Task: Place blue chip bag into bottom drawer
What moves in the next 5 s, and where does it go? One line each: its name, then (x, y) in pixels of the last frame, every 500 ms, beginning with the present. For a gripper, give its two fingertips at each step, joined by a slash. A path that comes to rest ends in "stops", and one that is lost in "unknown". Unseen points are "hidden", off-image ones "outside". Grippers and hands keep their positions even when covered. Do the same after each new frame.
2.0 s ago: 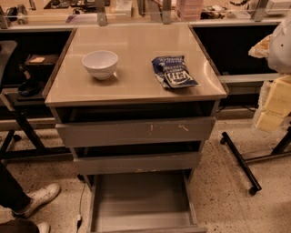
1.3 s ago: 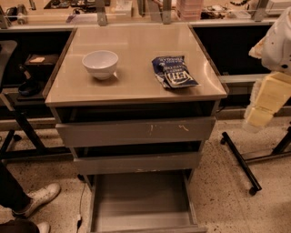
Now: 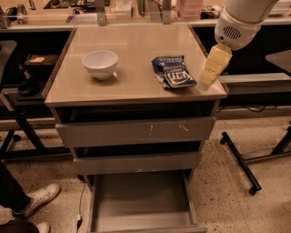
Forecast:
blue chip bag: (174, 72) (174, 72) (174, 72) (174, 72) (174, 72) (173, 72) (172, 72) (172, 72) (172, 71) (174, 74) (181, 83)
robot gripper: (202, 87)/(226, 40) (186, 80)/(215, 43) (171, 76)/(208, 48) (161, 75)/(203, 53) (158, 80)/(199, 58) (153, 86)/(189, 68) (153, 90)/(185, 73) (158, 89)/(181, 76) (163, 87)/(176, 79) (167, 88)/(177, 81) (175, 96)/(184, 89)

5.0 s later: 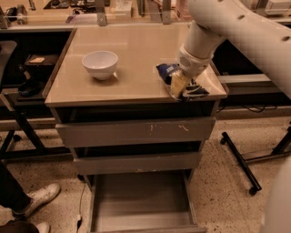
blue chip bag: (181, 83) (184, 97) (188, 111) (193, 130) (192, 145) (185, 156) (170, 179) (164, 186) (161, 191) (158, 197) (156, 200)
robot gripper: (175, 96)/(184, 89) (178, 111)/(187, 103) (182, 126)/(191, 118) (187, 147)/(197, 138) (187, 162)/(196, 153) (180, 172)/(189, 164) (164, 192)/(172, 185) (159, 198)/(167, 191) (154, 203)/(162, 197) (150, 209)/(157, 202) (148, 210)/(155, 204)

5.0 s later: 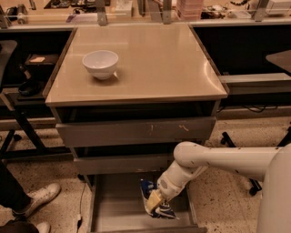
blue chip bag: (156, 200) (151, 205) (144, 211) (142, 211) (140, 210) (137, 207) (137, 207) (134, 207) (133, 206) stops
robot gripper: (148, 210)/(155, 204) (142, 214)/(149, 209) (135, 219)/(141, 213) (134, 219)/(140, 213) (131, 215)/(137, 210) (129, 210)/(134, 207) (129, 210)/(134, 207) (125, 210)/(131, 207) (125, 208)/(130, 207) (125, 206)/(131, 205) (125, 205)/(131, 205)

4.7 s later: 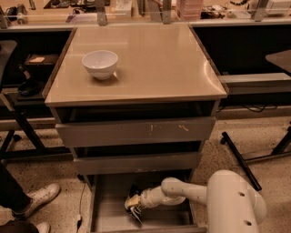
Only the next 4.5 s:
blue chip bag: (134, 204) (133, 205) (133, 207) (130, 209) (128, 209) stops
robot gripper: (126, 205)/(131, 204) (124, 204)/(131, 206) (123, 203)/(132, 208) (121, 200)/(133, 211) (120, 198)/(135, 214) (126, 191)/(142, 207) (133, 183)/(148, 200) (137, 177)/(153, 194) (145, 179)/(161, 197) (181, 182)/(192, 201)

